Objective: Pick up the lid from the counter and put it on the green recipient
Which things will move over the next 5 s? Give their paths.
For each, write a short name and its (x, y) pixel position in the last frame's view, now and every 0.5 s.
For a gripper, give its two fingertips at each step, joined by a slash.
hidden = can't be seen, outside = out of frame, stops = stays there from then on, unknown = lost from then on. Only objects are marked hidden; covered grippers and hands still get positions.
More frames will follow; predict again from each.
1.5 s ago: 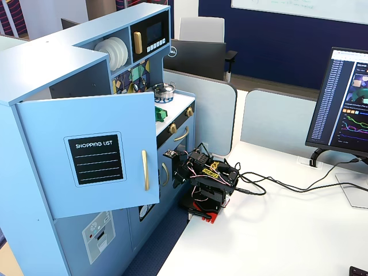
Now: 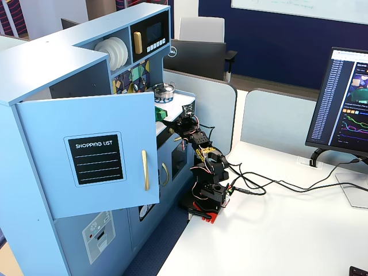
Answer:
green lid with handle: (146, 109) (146, 109) (146, 109) (146, 109) (143, 104) (138, 96) (135, 93) hidden hidden hidden hidden
black robot gripper: (160, 121)/(163, 120) (156, 119)/(159, 116) (152, 118)/(157, 113) (150, 118)/(155, 113) (148, 111)/(151, 108) (144, 102)/(147, 99) (141, 101)/(145, 98) (138, 105)/(142, 101) (135, 109)/(139, 105) (134, 112)/(140, 104) (138, 113)/(145, 103)

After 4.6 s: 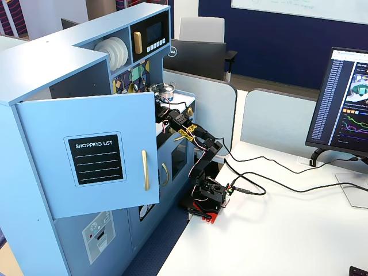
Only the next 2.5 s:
black robot gripper: (135, 112)/(141, 103) (139, 113)/(145, 103) (154, 119)/(161, 107) (161, 162)/(165, 156) (172, 188)/(173, 186) (174, 188)/(175, 186)

